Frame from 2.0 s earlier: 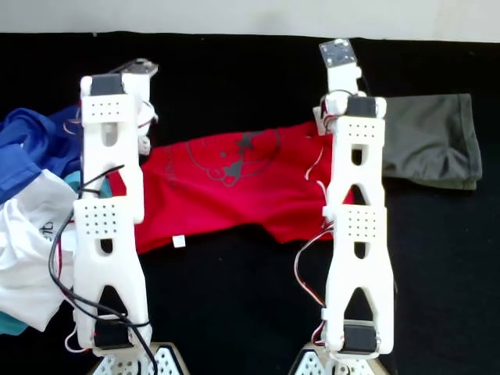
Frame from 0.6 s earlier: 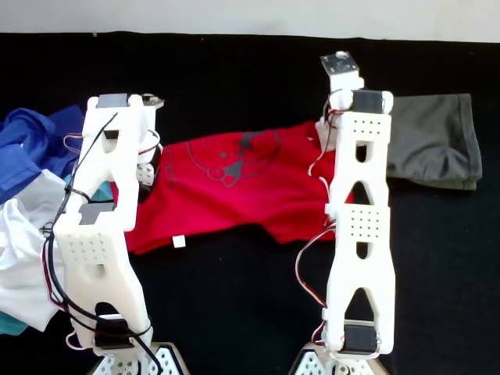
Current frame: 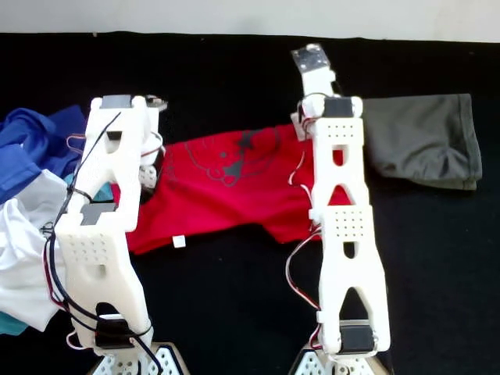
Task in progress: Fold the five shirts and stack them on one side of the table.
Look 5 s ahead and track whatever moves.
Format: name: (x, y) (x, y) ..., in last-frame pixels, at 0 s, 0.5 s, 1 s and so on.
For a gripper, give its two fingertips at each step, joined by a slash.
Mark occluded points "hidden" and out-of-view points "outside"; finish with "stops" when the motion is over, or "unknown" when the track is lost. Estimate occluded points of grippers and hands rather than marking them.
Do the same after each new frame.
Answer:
left gripper: (138, 196)/(143, 195) (137, 198)/(142, 197) (137, 207)/(142, 206) (138, 229)/(143, 228) (133, 243)/(138, 241) (134, 240)/(138, 238) (136, 236)/(140, 235) (136, 233)/(140, 231) (134, 221)/(139, 219) (137, 208)/(142, 206) (144, 200)/(149, 198)
right gripper: (309, 148)/(313, 147) (330, 141)/(334, 140) (347, 133)/(352, 132) (358, 120)/(363, 120) (364, 114)/(368, 114) (342, 157)/(347, 156) (337, 199)/(342, 197) (347, 218)/(352, 216) (340, 198)/(345, 196) (333, 167)/(338, 166) (334, 152)/(338, 151)

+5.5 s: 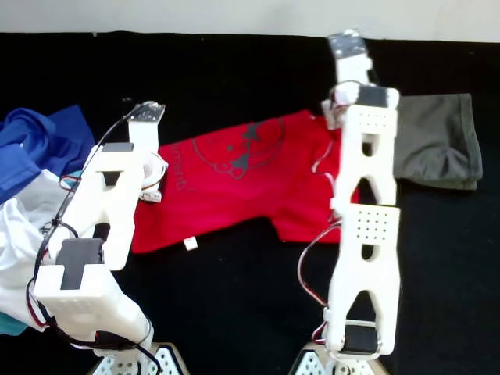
right gripper: (334, 137)/(339, 136) (332, 133)/(337, 133) (353, 131)/(358, 130) (343, 129)/(348, 128) (329, 132)/(333, 131) (344, 132)/(349, 131) (338, 135)/(343, 135) (329, 137)/(334, 136) (331, 136)/(336, 135) (326, 135)/(331, 134) (332, 133)/(337, 132)

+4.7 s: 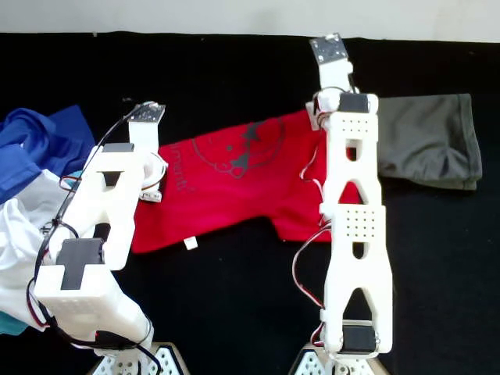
red printed T-shirt: (244, 180) (244, 180) (244, 180) (244, 180) (244, 180) (244, 180) (244, 180) (243, 178) (240, 173) (237, 167) (241, 171)
right gripper: (320, 134)/(324, 134) (341, 132)/(345, 132) (354, 137)/(359, 136) (363, 135)/(368, 134) (366, 135)/(370, 134) (344, 173)/(349, 172) (322, 211)/(327, 209) (310, 223)/(315, 221) (311, 194)/(316, 192) (312, 166)/(317, 164) (317, 141)/(322, 139)

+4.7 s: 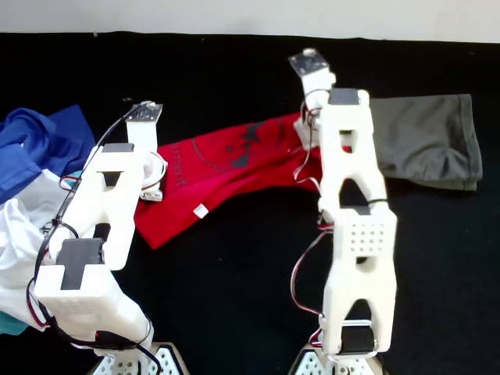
red printed T-shirt: (236, 166) (242, 173) (242, 173) (242, 173) (242, 173) (239, 170) (232, 163) (229, 159) (230, 162) stops
right gripper: (311, 155)/(316, 152) (320, 137)/(326, 135) (322, 144)/(330, 141) (316, 172)/(326, 169) (310, 200)/(321, 196) (307, 201)/(318, 198) (308, 164)/(315, 161) (306, 145)/(310, 143) (315, 137)/(323, 135) (315, 139)/(325, 136) (298, 151)/(307, 148)

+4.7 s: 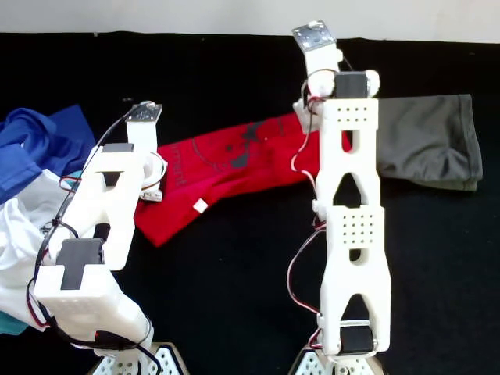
left gripper: (152, 191)/(157, 190) (152, 193)/(157, 192) (154, 198)/(159, 197) (167, 216)/(172, 215) (157, 225)/(164, 223) (143, 223)/(159, 220) (125, 215)/(156, 209) (116, 209)/(146, 200) (120, 209)/(148, 204) (129, 202)/(144, 198) (146, 191)/(150, 189)
right gripper: (310, 142)/(320, 140) (291, 157)/(298, 154) (276, 163)/(282, 160) (279, 141)/(285, 138) (321, 163)/(326, 162) (338, 191)/(343, 189) (338, 220)/(344, 220) (337, 234)/(342, 233) (337, 234)/(342, 233) (339, 246)/(344, 245) (340, 257)/(346, 257)

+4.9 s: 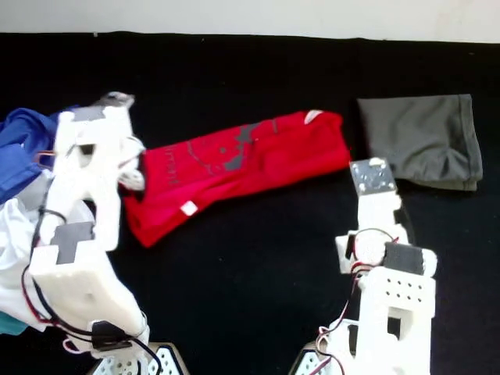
red printed T-shirt: (227, 166) (236, 164) (244, 161) (252, 157) (254, 157) (256, 158) (263, 163) (272, 169) (276, 173) (274, 168) (270, 159)
left gripper: (136, 196)/(141, 194) (184, 173)/(189, 172) (232, 150)/(237, 150) (272, 146)/(277, 147) (252, 140)/(258, 141) (248, 160)/(253, 162) (264, 180)/(268, 182) (273, 185)/(278, 187) (287, 185)/(291, 187) (277, 171)/(281, 172) (249, 149)/(254, 150)
right gripper: (341, 255)/(346, 255) (338, 265)/(343, 265) (335, 275)/(340, 275) stops

